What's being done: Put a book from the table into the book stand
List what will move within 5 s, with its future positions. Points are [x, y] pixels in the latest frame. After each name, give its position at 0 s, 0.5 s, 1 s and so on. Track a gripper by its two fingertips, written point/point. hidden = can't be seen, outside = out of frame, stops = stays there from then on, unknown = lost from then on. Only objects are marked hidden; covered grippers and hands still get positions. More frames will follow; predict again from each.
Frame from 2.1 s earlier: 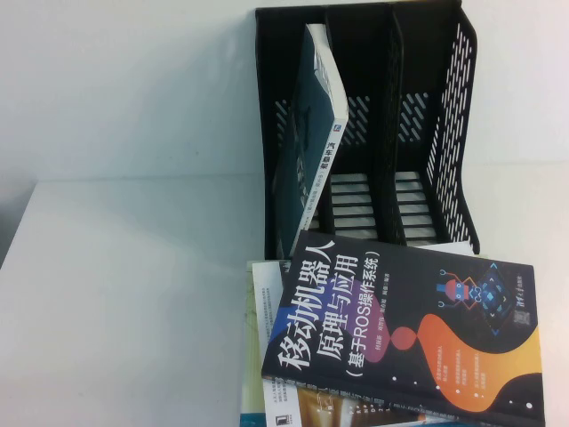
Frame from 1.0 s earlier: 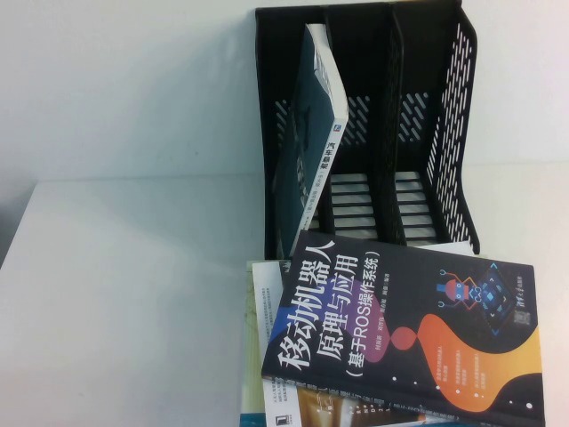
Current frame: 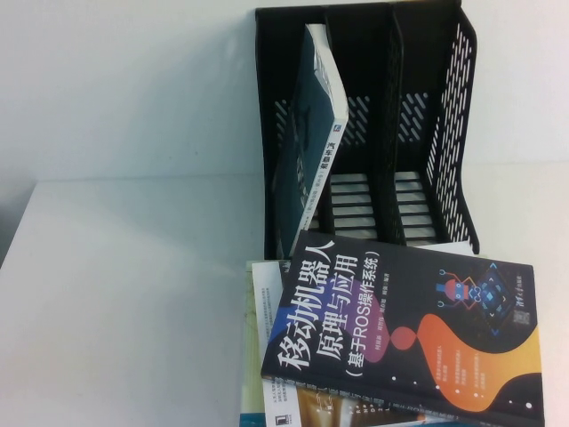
dark ROS robotics book: [408, 325] [408, 325] [408, 325] [408, 325] [393, 323] [354, 319] [313, 323] [313, 323] [314, 313] [311, 244] [309, 174]
teal book with white spine: [309, 140] [309, 140] [309, 140] [309, 140] [309, 140] [309, 140] [309, 140] [309, 140] [309, 140] [302, 141] [294, 141]
robot's left gripper: outside outside [8, 312]/[8, 312] [121, 323]/[121, 323] [87, 300]/[87, 300] [83, 295]/[84, 294] [96, 327]/[113, 289] [173, 333]/[192, 305] [234, 302]/[238, 299] [227, 122]/[236, 118] [303, 50]/[315, 47]
robot's right gripper: outside outside outside outside [521, 316]/[521, 316] [478, 308]/[478, 308] [439, 311]/[439, 311] [438, 313]/[438, 313] [443, 315]/[443, 315] [473, 260]/[473, 260] [481, 266]/[481, 266]

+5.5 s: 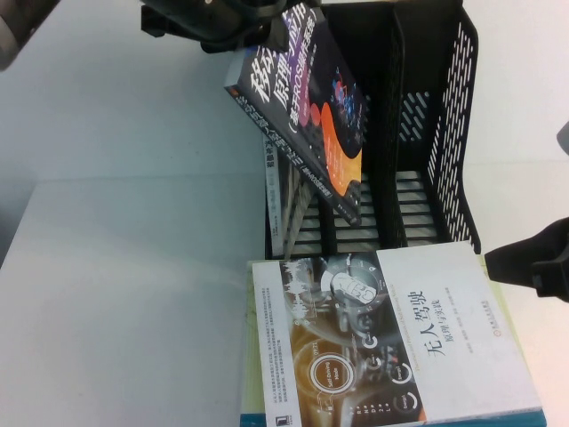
dark ROS robotics book: [307, 105] [325, 117] [347, 145] [384, 145] stops
robot's left gripper: [260, 44]/[271, 41] [282, 60]/[292, 58] [265, 62]/[297, 56] outside [167, 236]/[168, 236] [128, 357]/[128, 358] [108, 368]/[108, 368] outside outside stops
robot's right gripper: [486, 267]/[486, 267] [489, 267]/[489, 267] [497, 266]/[497, 266] outside outside outside outside outside outside outside outside

